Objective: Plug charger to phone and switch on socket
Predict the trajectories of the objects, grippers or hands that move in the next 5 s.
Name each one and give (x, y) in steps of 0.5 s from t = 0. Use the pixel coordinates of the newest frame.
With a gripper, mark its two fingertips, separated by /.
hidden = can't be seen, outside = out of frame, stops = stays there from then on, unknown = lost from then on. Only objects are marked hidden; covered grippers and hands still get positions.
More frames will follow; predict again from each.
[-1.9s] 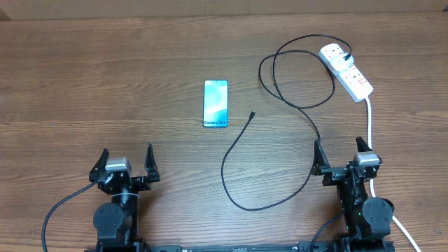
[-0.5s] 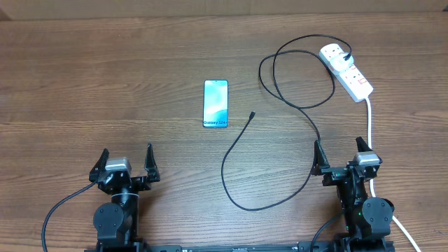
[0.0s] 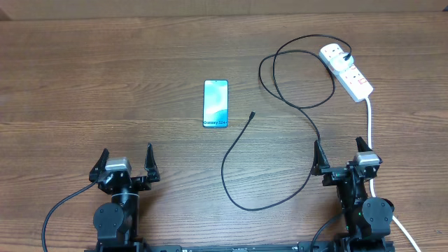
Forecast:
robot's left gripper: (109, 150)/(147, 146) (109, 150)/(147, 146) (109, 150)/(147, 146) (109, 150)/(147, 146) (109, 150)/(147, 146) (111, 147)/(149, 144) (124, 138)/(159, 159) (100, 128)/(143, 135) (124, 82)/(165, 87) (156, 87)/(201, 82) (186, 86)/(224, 80)

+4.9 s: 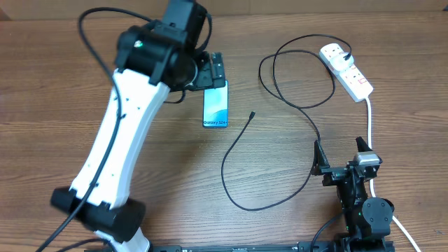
robot's left gripper: (180, 84)/(220, 77) (195, 91)/(230, 87) (200, 96)/(233, 93) (202, 93)/(234, 91) (200, 92)/(231, 89) (199, 95)/(230, 94) (200, 100)/(230, 100) (201, 103)/(231, 102) (198, 104)/(228, 102) (203, 105)/(230, 104) (205, 105)/(228, 105)

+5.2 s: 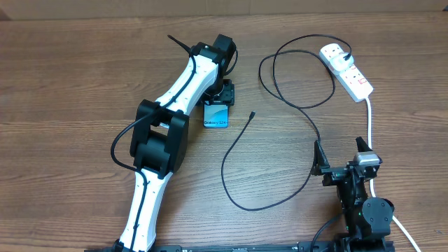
blue-screen smartphone: (216, 104) (215, 110) (225, 114) (244, 108) (253, 89) (254, 80) (255, 79) (255, 79) (257, 80) hidden hidden
robot's left gripper: (206, 106)/(227, 105) (204, 113)/(225, 113) (214, 115)/(235, 112) (236, 114)/(254, 103) (248, 96)/(257, 77) (251, 88)/(257, 67) (252, 88)/(257, 67) (252, 88)/(257, 67) (254, 89)/(259, 68) (261, 94)/(267, 72) (261, 94)/(267, 72)
robot's right gripper: (318, 142)/(356, 138) (318, 142)/(356, 138) (318, 142)/(356, 138) (318, 142)/(356, 138) (318, 142)/(356, 138) (294, 157)/(326, 137) (323, 157)/(359, 127) (289, 134)/(307, 110) (273, 107)/(311, 108) (255, 92)/(292, 100) (258, 85)/(286, 94)

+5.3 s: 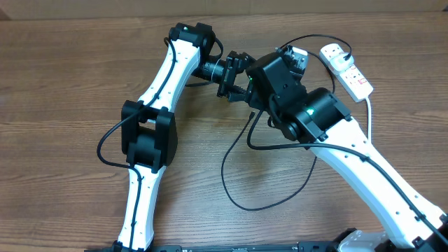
robot's left gripper: (261, 94)/(267, 71) (261, 93)/(268, 71) (262, 90)/(268, 68) (262, 90)/(268, 68) (262, 89)/(269, 67) (262, 89)/(269, 67) (262, 89)/(269, 67) (262, 89)/(269, 63) (262, 88)/(270, 55) (256, 82)/(264, 54) (257, 78)/(262, 59)
robot's right gripper: (256, 84)/(282, 92) (261, 85)/(278, 91) (264, 87)/(274, 91) (262, 89)/(270, 92) (261, 86)/(269, 88) (262, 86)/(268, 87) (265, 86)/(267, 87) (267, 85)/(267, 85) (280, 80)/(280, 80) (279, 77)/(279, 77) (270, 75)/(271, 75)

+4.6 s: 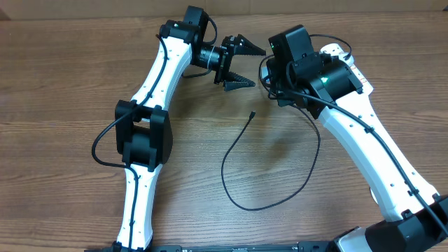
blue-screen smartphone: (276, 74) (266, 74) (263, 74) (260, 73) (256, 73) (256, 73) (255, 73) (241, 78) (225, 78) (204, 72) (183, 66)
robot's left gripper: (256, 81)/(263, 54) (257, 77)/(262, 59) (258, 74)/(261, 62) (258, 73)/(261, 63) (261, 74)/(263, 65) (262, 71)/(263, 68) (262, 70)/(262, 70) (240, 74)/(240, 73) (223, 61)/(223, 61) (184, 57)/(184, 57) (182, 58)/(182, 58)
robot's right gripper: (277, 75)/(277, 75) (268, 77)/(268, 77) (265, 78)/(265, 78) (265, 78)/(265, 78) (259, 77)/(259, 77) (259, 74)/(259, 78) (248, 57)/(252, 85) (285, 51)/(319, 72) (254, 90)/(288, 99) (255, 113)/(270, 117) (248, 119)/(260, 123)

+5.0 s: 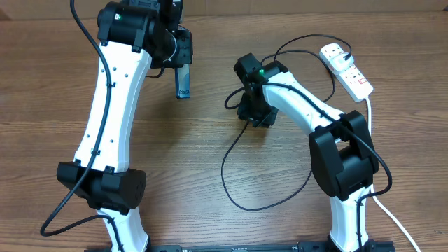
blue-screen smartphone: (183, 66) (183, 66) (183, 66) (183, 66) (191, 65) (211, 52) (203, 39) (196, 41) (167, 56) (164, 58) (164, 58)
robot's left gripper: (182, 58)/(182, 58) (182, 58)/(182, 58) (182, 58)/(182, 58) (182, 58)/(182, 58) (184, 59)/(184, 59) (210, 43)/(210, 43) (205, 31)/(205, 31) (194, 36)/(194, 36) (162, 52)/(162, 52) stops
robot's right gripper: (248, 119)/(260, 123) (249, 121)/(258, 125) (253, 122)/(259, 124) (254, 120)/(259, 122) (256, 122)/(256, 122) (258, 103)/(258, 103) (237, 118)/(237, 118) (255, 93)/(271, 97) (234, 104)/(252, 109) (236, 103)/(249, 107) (240, 110)/(246, 111)

